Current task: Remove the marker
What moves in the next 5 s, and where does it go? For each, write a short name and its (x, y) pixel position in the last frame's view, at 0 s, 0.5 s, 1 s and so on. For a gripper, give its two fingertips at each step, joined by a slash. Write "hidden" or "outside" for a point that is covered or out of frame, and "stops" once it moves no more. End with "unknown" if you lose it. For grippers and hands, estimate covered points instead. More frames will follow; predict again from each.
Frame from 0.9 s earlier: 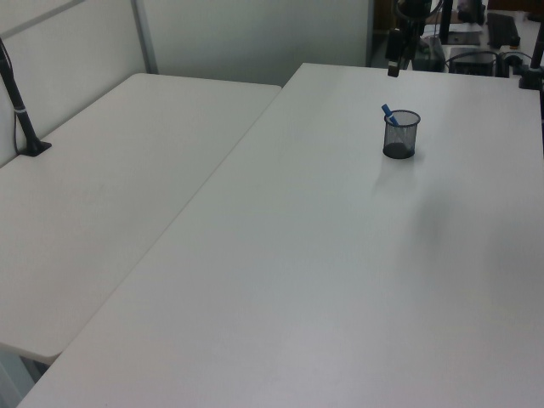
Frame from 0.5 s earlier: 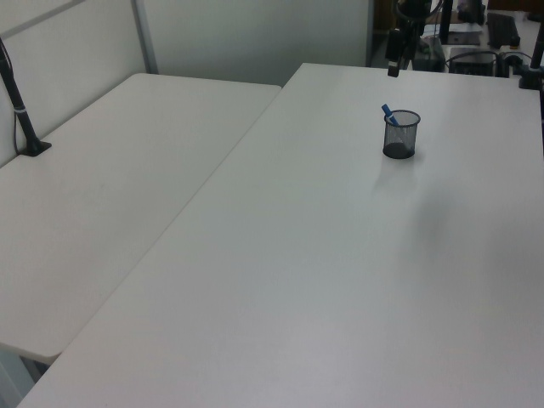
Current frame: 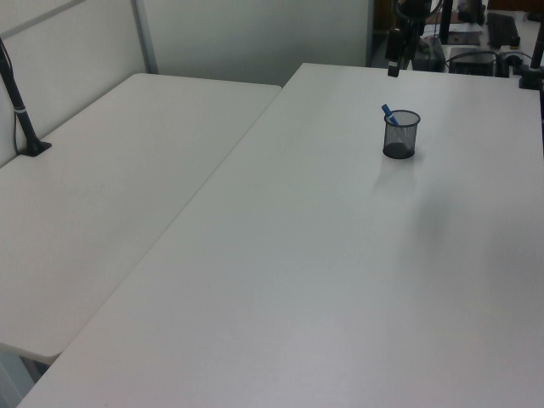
blue and white marker: (398, 127) (398, 127) (398, 127) (398, 127) (398, 127) (398, 127) (399, 126) (398, 107) (400, 76) (405, 95) (402, 152)
gripper: (408, 59)/(393, 75) (409, 58)/(394, 74) (418, 44)/(415, 61) (407, 51)/(404, 69) (394, 85)/(389, 105) (389, 102)/(383, 117) (384, 108)/(383, 112) (381, 91)/(379, 95) (387, 46)/(385, 48) (388, 67)/(386, 69) (382, 139)/(380, 142)

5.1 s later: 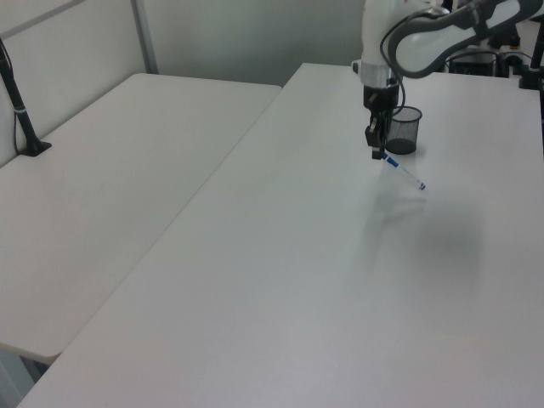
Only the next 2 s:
blue and white marker: (401, 170) (395, 182) (393, 188) stops
gripper: (380, 153)/(378, 156) (372, 170)/(368, 174) (373, 153)/(359, 170) (389, 92)/(373, 108) (411, 60)/(394, 74)

